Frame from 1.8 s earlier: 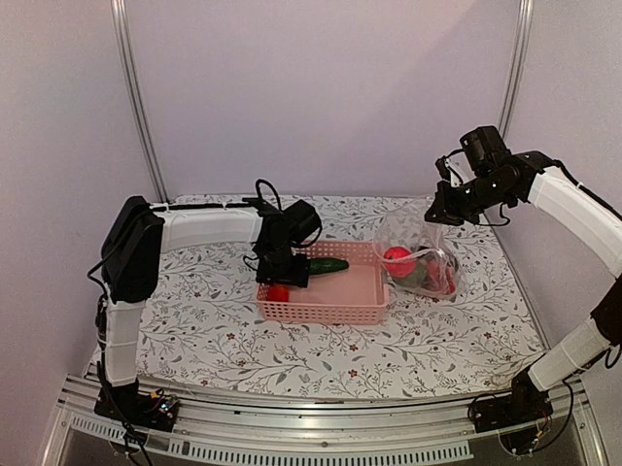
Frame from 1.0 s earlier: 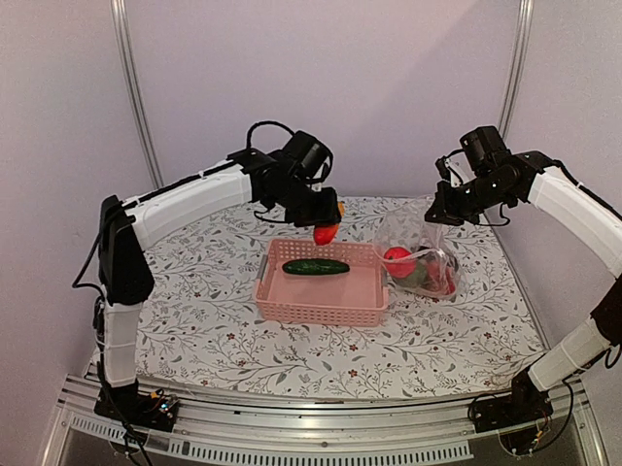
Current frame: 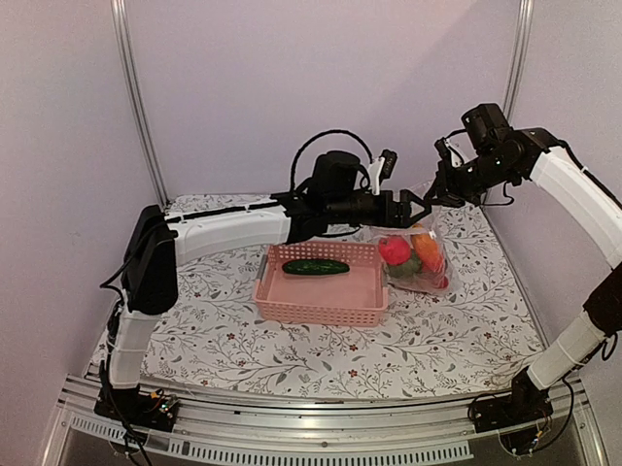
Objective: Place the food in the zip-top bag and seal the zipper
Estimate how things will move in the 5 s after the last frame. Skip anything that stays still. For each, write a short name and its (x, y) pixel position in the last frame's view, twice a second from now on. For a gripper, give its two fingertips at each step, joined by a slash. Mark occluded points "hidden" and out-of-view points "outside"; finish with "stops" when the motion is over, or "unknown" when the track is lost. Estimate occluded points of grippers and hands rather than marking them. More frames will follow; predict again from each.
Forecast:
green cucumber: (316, 266) (316, 266) (316, 266) (316, 266) (320, 268) (338, 239) (355, 204) (377, 210) (386, 230) (390, 230) (401, 227)
robot's left gripper: (402, 209)/(429, 209) (356, 144)/(388, 141) (301, 226)/(322, 234) (289, 259)/(311, 274) (301, 262)/(318, 278) (319, 255)/(331, 264) (330, 201)/(345, 206) (353, 218)/(365, 229) (378, 224)/(391, 231) (374, 232)/(387, 234) (371, 231)/(382, 227)

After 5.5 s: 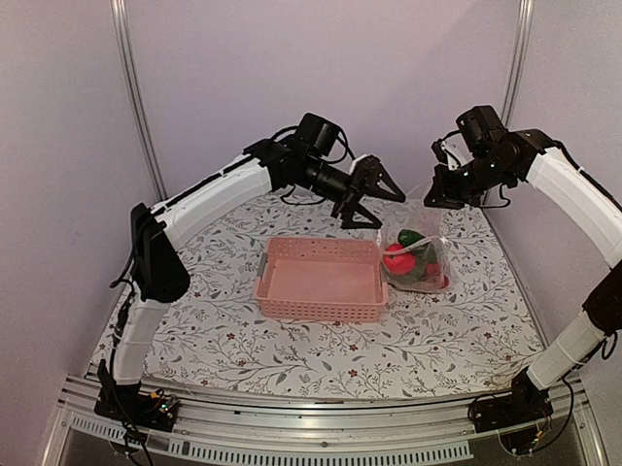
orange-red mango: (414, 257) (414, 255) (418, 282) (418, 285) hidden hidden hidden hidden hidden hidden hidden
green cucumber: (419, 249) (428, 258) (429, 283) (427, 285) (425, 280) (416, 279) (393, 307) (385, 317) stops
clear zip-top bag: (414, 244) (415, 247) (421, 268) (422, 275) (422, 273) (412, 280) (389, 304) (379, 309) stops
round red fruit: (398, 259) (400, 263) (403, 284) (404, 288) (401, 280) (383, 279) (351, 306) (341, 321) (339, 323) stops
green pepper: (408, 271) (410, 275) (412, 297) (411, 301) (409, 296) (397, 300) (372, 331) (363, 343) stops
bunch of small red fruits: (433, 272) (433, 275) (434, 297) (434, 300) (432, 301) (425, 314) (411, 345) (403, 354) stops
robot's left gripper: (380, 225)/(403, 199) (353, 165)/(381, 165) (406, 221)/(419, 268) (412, 263)/(418, 296) (433, 265)/(433, 265) (435, 227)/(435, 227) (396, 252)/(396, 252) (388, 255)/(388, 255) (386, 258)/(386, 258) (378, 257)/(378, 257) (378, 258)/(378, 258)
robot's right gripper: (426, 203)/(426, 203) (426, 207)/(426, 207) (432, 219)/(432, 219) (428, 228)/(428, 228) (419, 225)/(425, 227) (424, 165)/(437, 171) (425, 228)/(433, 230) (412, 228)/(418, 226) (399, 237)/(400, 234) (395, 242)/(394, 238) (383, 248)/(382, 244)

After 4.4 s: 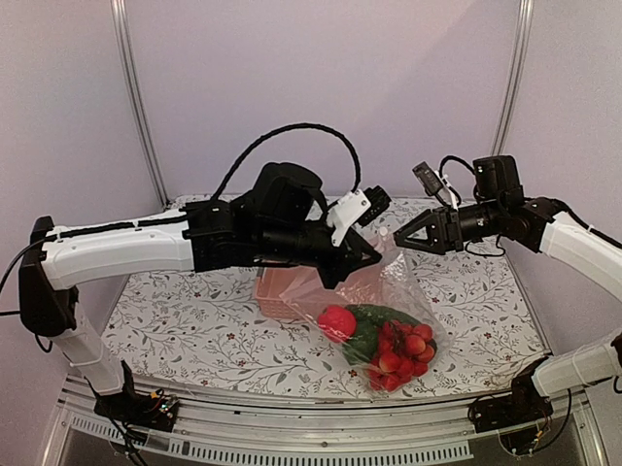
green cucumber: (383, 318) (382, 318) (378, 318) (393, 293) (397, 292) (399, 293) (405, 282) (408, 284) (409, 286) stops
clear zip-top bag: (376, 311) (375, 311) (370, 312) (382, 292) (383, 291) (383, 292) (387, 287) stops
round red fruit: (336, 323) (335, 323) (332, 328) (340, 300) (343, 287) (343, 285) (353, 301) (353, 303) stops
green pepper: (361, 345) (360, 345) (358, 347) (364, 316) (361, 308) (361, 307) (377, 308) (379, 309) stops
bunch of small red fruits: (401, 354) (401, 354) (398, 355) (402, 331) (395, 329) (392, 330) (413, 318) (416, 319) (417, 321) stops
robot's left gripper: (379, 258)/(379, 258) (379, 258)/(379, 258) (372, 261)/(372, 261) (345, 227)/(362, 246) (385, 216)/(402, 242) (388, 215)/(403, 239) (386, 209)/(394, 226) (390, 232)/(396, 242) (390, 238)/(393, 244) (389, 236)/(391, 241) (386, 236)/(388, 240)
robot's right gripper: (396, 242)/(395, 238) (384, 248)/(384, 243) (379, 248)/(379, 248) (397, 233)/(397, 233) (400, 244)/(400, 244) (403, 241)/(403, 241) (405, 228)/(405, 228) (402, 230)/(402, 230) (400, 233)/(402, 227) (394, 235)/(395, 231) (393, 239)/(393, 237)

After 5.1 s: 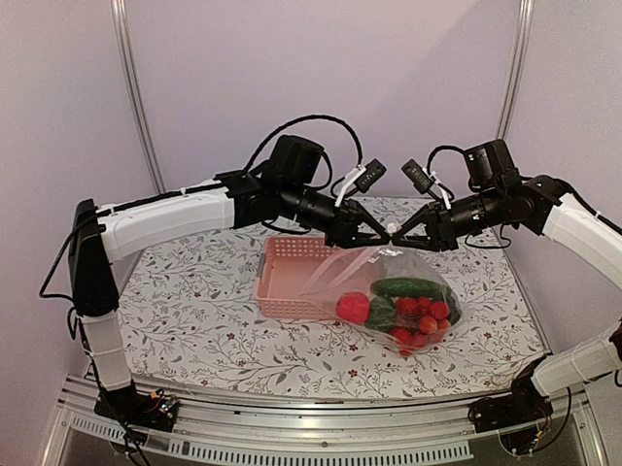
robot's left gripper: (386, 236)/(388, 240) (385, 230)/(389, 238) (389, 225)/(391, 229) (390, 225)/(392, 228) (391, 228)/(391, 229) (381, 233)/(381, 234) (352, 253)/(353, 254) (318, 275)/(319, 276) (307, 278)/(310, 282) (294, 236)/(311, 249) (275, 209)/(298, 221)
robot's right gripper: (392, 241)/(393, 238) (393, 239)/(393, 239) (393, 239)/(393, 239) (393, 239)/(393, 239) (392, 238)/(392, 238) (398, 229)/(398, 229) (413, 216)/(413, 216) (415, 212)/(415, 212) (412, 208)/(412, 208) (394, 205)/(399, 205) (389, 174)/(398, 177)

